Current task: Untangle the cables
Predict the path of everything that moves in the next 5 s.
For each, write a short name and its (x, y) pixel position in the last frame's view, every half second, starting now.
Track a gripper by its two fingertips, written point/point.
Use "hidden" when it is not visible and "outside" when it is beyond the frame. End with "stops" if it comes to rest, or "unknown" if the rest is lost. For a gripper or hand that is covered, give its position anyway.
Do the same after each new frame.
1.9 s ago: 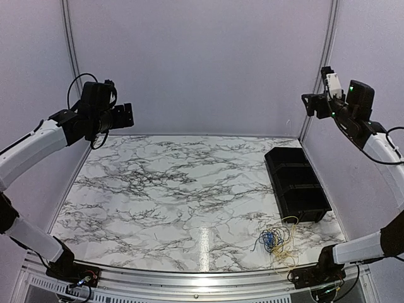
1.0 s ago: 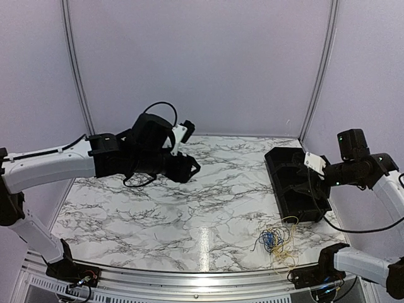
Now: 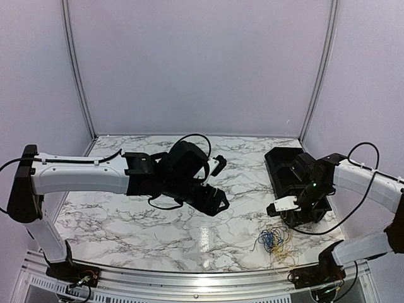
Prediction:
yellow cable: (283, 234) (283, 234) (283, 234) (283, 232) (276, 221) (271, 212) (272, 192) (285, 115) (286, 77) (275, 103) (275, 120)
yellow cable with black mark: (282, 250) (282, 250) (282, 250) (282, 250) (278, 249) (270, 243) (268, 247) (270, 251) stops
yellow cable: (280, 247) (280, 247) (280, 247) (280, 247) (275, 247) (268, 241) (266, 245) (268, 247) stops
blue cable: (269, 239) (269, 239) (269, 239) (268, 239) (263, 239) (255, 234) (254, 238) (259, 241) stops
robot's left gripper: (210, 197)/(228, 207) (211, 196)/(229, 205) (209, 198)/(226, 207) (209, 197)/(227, 205) (215, 203)/(231, 210) (249, 193)/(266, 198) (255, 220)/(264, 220) (265, 226)/(270, 226) (262, 228)/(269, 228) (253, 213)/(266, 214) (222, 194)/(236, 194)
robot's right gripper: (290, 227)/(288, 219) (287, 208)/(285, 200) (287, 221)/(284, 211) (281, 217)/(281, 217) (273, 192)/(273, 192) (270, 182)/(270, 182) (273, 169)/(273, 169) (299, 62)/(299, 62) outside (283, 54)/(283, 54) (289, 85)/(289, 85)

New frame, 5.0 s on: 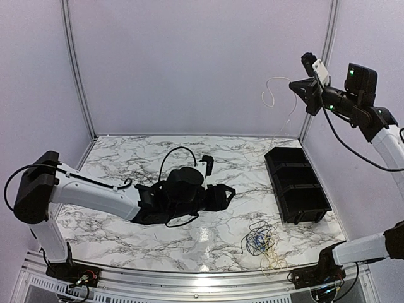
yellow cable: (275, 120) (290, 127) (291, 134) (290, 148) (288, 159) (289, 160) (289, 158) (286, 159) stops
robot's left gripper: (220, 193)/(235, 192) (203, 181)/(218, 180) (202, 184)/(217, 184) (194, 190)/(209, 189) (186, 193)/(201, 191) (187, 194)/(202, 191) (188, 197)/(203, 194) (190, 199)/(205, 196) (192, 196)/(208, 195) (202, 196)/(219, 199) (220, 209)/(235, 214)
robot's right gripper: (291, 85)/(291, 85) (306, 97)/(306, 97) (304, 112)/(304, 112) (297, 134)/(297, 134) (297, 155)/(297, 155) (298, 149)/(298, 149) (297, 146)/(297, 146) (293, 151)/(293, 151) (295, 154)/(300, 151) (299, 165)/(302, 157) (287, 222)/(286, 208)

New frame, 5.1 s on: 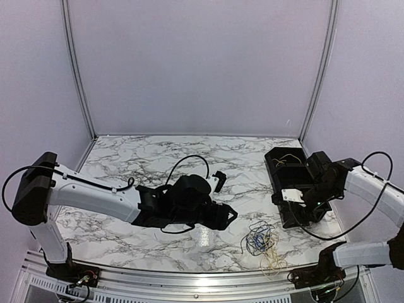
yellow cable with black mark: (271, 252) (271, 252) (270, 247) (265, 223) (271, 163) (290, 103) (313, 42) (290, 72) (281, 112) (291, 116) (298, 109)
yellow cable: (269, 249) (269, 249) (268, 249) (261, 251) (255, 249) (252, 245) (248, 243) (247, 241) stops
robot's left gripper: (220, 210)/(236, 216) (221, 213)/(238, 218) (242, 217)/(258, 222) (265, 228)/(271, 230) (265, 231)/(270, 233) (263, 232)/(267, 234) (257, 233)/(261, 235) (244, 215)/(256, 220) (226, 203)/(239, 207) (214, 203)/(229, 206) (214, 203)/(228, 206)
robot's right gripper: (284, 227)/(282, 212) (275, 223)/(273, 215) (269, 208)/(269, 208) (277, 148)/(277, 148) (289, 54)/(289, 54) outside outside (311, 25)/(311, 25) (309, 61)/(309, 61) (325, 74)/(325, 74) (328, 53)/(328, 53)

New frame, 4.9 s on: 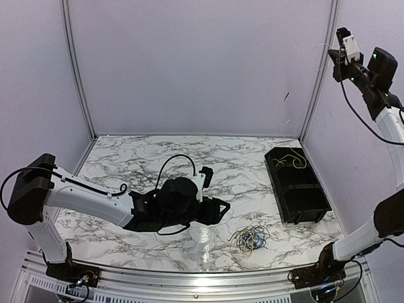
yellow cable with black mark: (298, 109) (299, 115) (295, 128) (294, 136) (290, 152) (288, 153) (286, 155) (285, 157) (284, 158) (288, 157) (288, 158)
robot's left gripper: (214, 203)/(229, 206) (214, 205)/(228, 207) (214, 205)/(228, 207) (214, 209)/(229, 212) (208, 213)/(222, 216) (206, 215)/(220, 217) (202, 216)/(217, 218) (199, 218)/(215, 220) (205, 215)/(222, 218) (208, 217)/(224, 221) (204, 219)/(221, 223)
robot's right gripper: (329, 52)/(329, 52) (320, 61)/(320, 61) (319, 86)/(319, 86) (318, 101)/(318, 101) (310, 133)/(310, 133) (307, 135)/(307, 135) (294, 144)/(294, 144) (291, 151)/(291, 151) (297, 161)/(297, 161) (305, 150)/(305, 150) (294, 157)/(294, 157)

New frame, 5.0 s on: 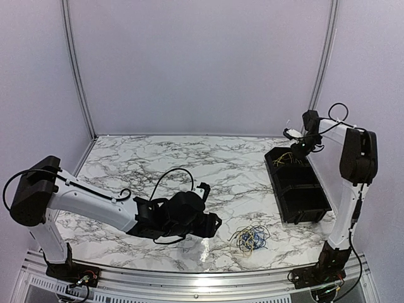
yellow cable: (246, 240) (246, 240) (246, 240) (246, 240) (246, 240) (245, 237) (245, 227) (255, 196) (270, 146) (281, 109) (251, 138)
blue cable: (255, 238) (255, 238) (255, 238) (255, 238) (255, 238) (254, 237) (253, 235) (254, 235) (257, 233) (262, 225) (260, 227)
robot's left gripper: (204, 219)/(221, 223) (205, 213)/(222, 218) (213, 208)/(230, 214) (202, 222)/(218, 228) (195, 220)/(212, 224) (204, 218)/(220, 223) (232, 214)/(246, 222) (244, 222)/(249, 224) (248, 229)/(252, 230) (241, 233)/(245, 234) (218, 197)/(231, 201)
robot's right gripper: (294, 157)/(294, 157) (299, 158)/(302, 156) (301, 145)/(305, 142) (271, 218)/(268, 205) (262, 227)/(259, 216) (254, 220)/(254, 220) (251, 204)/(251, 204) (261, 159)/(261, 159) (288, 42)/(288, 42) outside (273, 73)/(273, 73)

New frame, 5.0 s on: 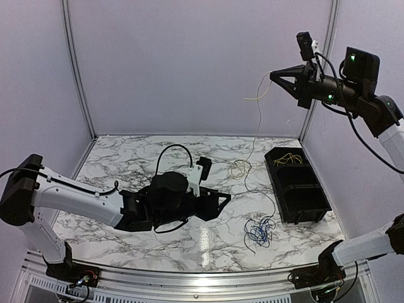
yellow cable: (249, 141) (251, 138) (258, 120) (265, 102) (272, 85) (266, 95) (258, 111) (253, 122) (254, 121) (256, 119) (256, 118)
robot's left gripper: (217, 194)/(230, 198) (230, 183)/(247, 189) (242, 174)/(255, 177) (253, 176)/(254, 176) (228, 214)/(229, 214) (213, 204)/(225, 207) (219, 157)/(237, 158) (224, 152)/(239, 150) (216, 154)/(231, 151) (222, 155)/(238, 153) (240, 145)/(249, 144)
robot's right gripper: (272, 75)/(272, 75) (271, 59)/(271, 59) (272, 47)/(272, 47) (274, 35)/(274, 35) outside (292, 15)/(292, 15) (277, 46)/(277, 46) (277, 47)/(277, 47) (277, 47)/(277, 47) (276, 49)/(276, 49) (274, 48)/(274, 48)

